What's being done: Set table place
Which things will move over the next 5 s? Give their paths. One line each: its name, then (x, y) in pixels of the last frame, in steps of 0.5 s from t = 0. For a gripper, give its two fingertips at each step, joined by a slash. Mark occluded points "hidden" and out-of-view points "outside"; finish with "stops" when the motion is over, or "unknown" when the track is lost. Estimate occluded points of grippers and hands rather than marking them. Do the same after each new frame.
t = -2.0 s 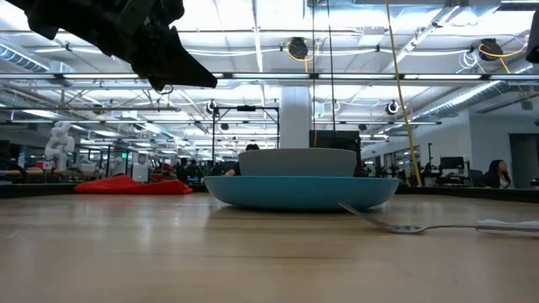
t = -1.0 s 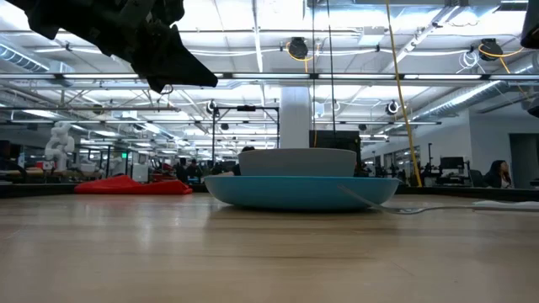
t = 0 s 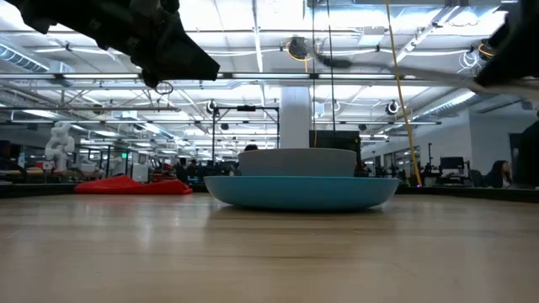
metal fork with white and teal handle: (430, 73) (398, 25) (364, 4) (333, 3) (317, 3) (317, 2) (316, 2) (312, 3) hidden hidden hidden
robot's left gripper: (217, 76)/(220, 69) (219, 67)/(224, 55) (221, 35)/(225, 19) (222, 11)/outside outside outside outside outside outside outside outside
robot's right gripper: (472, 80)/(470, 82) (400, 14)/(399, 16) outside/(352, 1) outside outside outside outside outside outside outside outside

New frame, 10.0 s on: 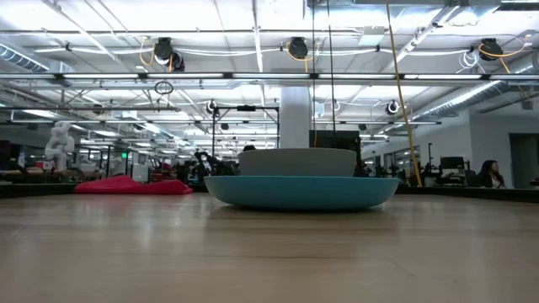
metal fork with white and teal handle: hidden hidden hidden (166, 16) (162, 44) (174, 97) (175, 149) (176, 175) (180, 178) (181, 179) (181, 182)
robot's left gripper: outside outside outside (170, 33)/(172, 30) (165, 52)/(168, 50) (174, 107)/(176, 106) (175, 160)/(178, 159) (171, 186)/(174, 185) (181, 189)/(184, 188) (179, 191)/(183, 190) (179, 197)/(182, 196)

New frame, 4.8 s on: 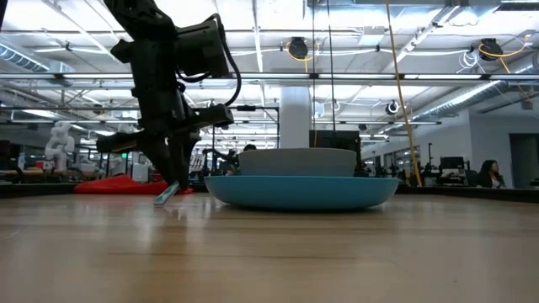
metal fork with white and teal handle: (181, 180) (182, 186) (182, 187) (181, 189) (181, 190) (182, 195) stops
robot's left gripper: (180, 191)/(183, 191) (180, 197)/(183, 196) (179, 196)/(185, 195) (179, 196)/(185, 195) (179, 195)/(185, 194) (179, 195)/(186, 193) (178, 194)/(189, 192) (193, 135)/(202, 131) (205, 100)/(211, 97) (220, 93)/(225, 91) (235, 84)/(238, 83)

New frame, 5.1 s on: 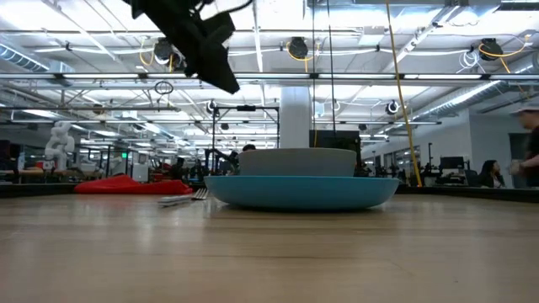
robot's left gripper: (235, 91)/(238, 90) (236, 134)/(240, 136) (238, 167)/(240, 170) (246, 180)/(247, 183) (241, 187)/(241, 190) (236, 192)/(236, 194) (237, 193)/(237, 193) (237, 190)/(237, 192) (255, 178)/(257, 180) (255, 191)/(257, 194) (255, 194)/(256, 195)

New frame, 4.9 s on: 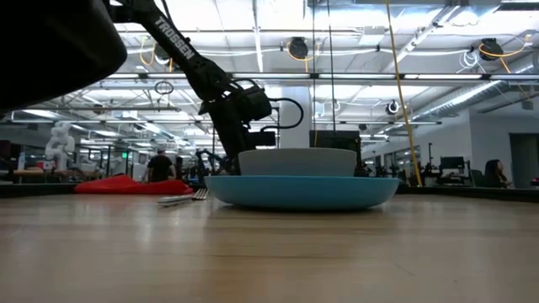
metal spoon with wooden handle: hidden hidden hidden (254, 141) (250, 86) (248, 64) (252, 51) (270, 57) (274, 63) (284, 61) (310, 53)
robot's left gripper: (255, 194)/(256, 195) (254, 193)/(255, 194) (253, 185)/(254, 185) (254, 143)/(254, 144) (245, 87)/(245, 88) (243, 66)/(242, 68) (245, 54)/(243, 56) (265, 61)/(262, 65) (266, 64)/(264, 67) (267, 61)/(265, 65) (279, 39)/(275, 51)
robot's right gripper: outside outside outside outside outside outside outside/(313, 23) (283, 38)/(283, 65) (271, 57)/(271, 76) (275, 67)/(275, 67) (281, 66)/(281, 67)

